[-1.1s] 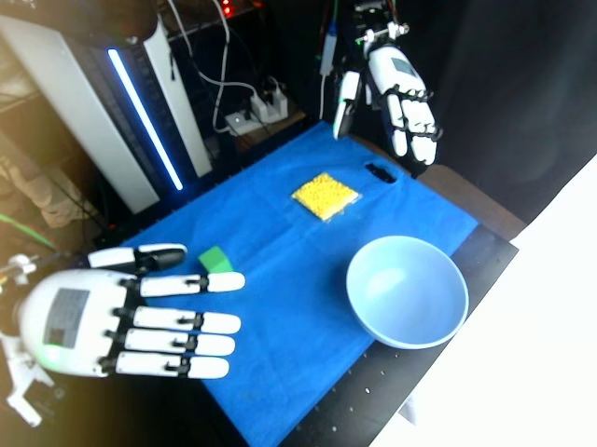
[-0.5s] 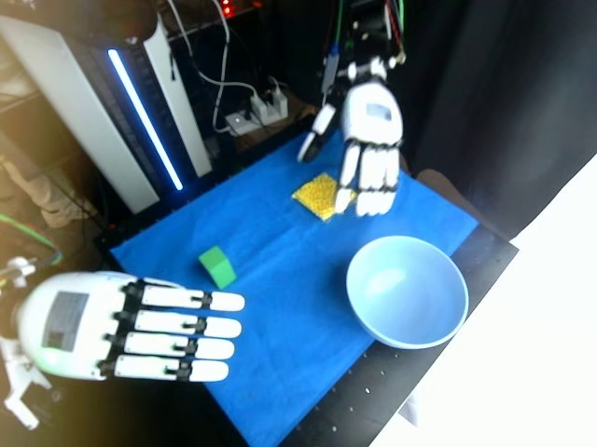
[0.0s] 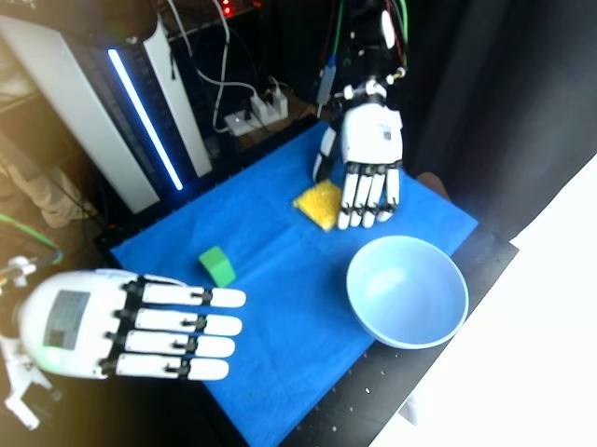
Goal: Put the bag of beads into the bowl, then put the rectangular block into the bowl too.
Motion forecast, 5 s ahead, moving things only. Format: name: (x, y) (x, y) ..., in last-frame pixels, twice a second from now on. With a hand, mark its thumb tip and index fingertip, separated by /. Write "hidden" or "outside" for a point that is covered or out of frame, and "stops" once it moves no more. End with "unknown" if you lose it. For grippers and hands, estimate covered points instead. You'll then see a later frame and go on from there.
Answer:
bag of yellow beads: (323, 204) (329, 191) (388, 172) (404, 275) (406, 298) stops
green rectangular block: (217, 266) (217, 266) (217, 266) (217, 266) hidden hidden hidden hidden hidden (283, 256) (310, 268)
left robot hand: (187, 289)/(244, 298) (185, 289)/(243, 299) (190, 296)/(245, 308) (199, 267)/(258, 272) (198, 237)/(258, 225) (211, 225)/(271, 208) (213, 238)/(271, 247) (215, 245)/(254, 261) (214, 249)/(239, 258) (254, 235)/(286, 234) (279, 222)/(330, 208)
right robot hand: (316, 181)/(342, 226) (328, 180)/(344, 200) (387, 154)/(415, 165) (389, 212)/(466, 260) (358, 176)/(422, 209) (321, 142)/(374, 156) (315, 135)/(388, 145) (314, 138)/(384, 149) (311, 138)/(379, 150) (308, 139)/(377, 151) (307, 135)/(380, 143)

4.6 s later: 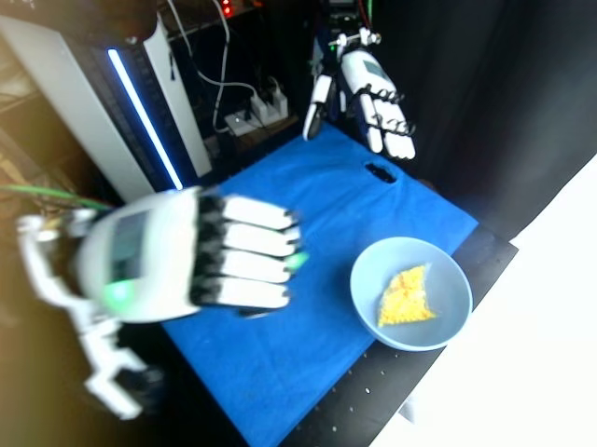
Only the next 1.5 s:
green rectangular block: (283, 256) (317, 271) (351, 287) (379, 299)
left robot hand: (262, 233)/(296, 229) (283, 219)/(338, 203) (305, 206)/(380, 177) (322, 196)/(414, 156)
right robot hand: (307, 139)/(377, 151) (307, 134)/(380, 141) (306, 129)/(384, 131) (306, 125)/(387, 123)

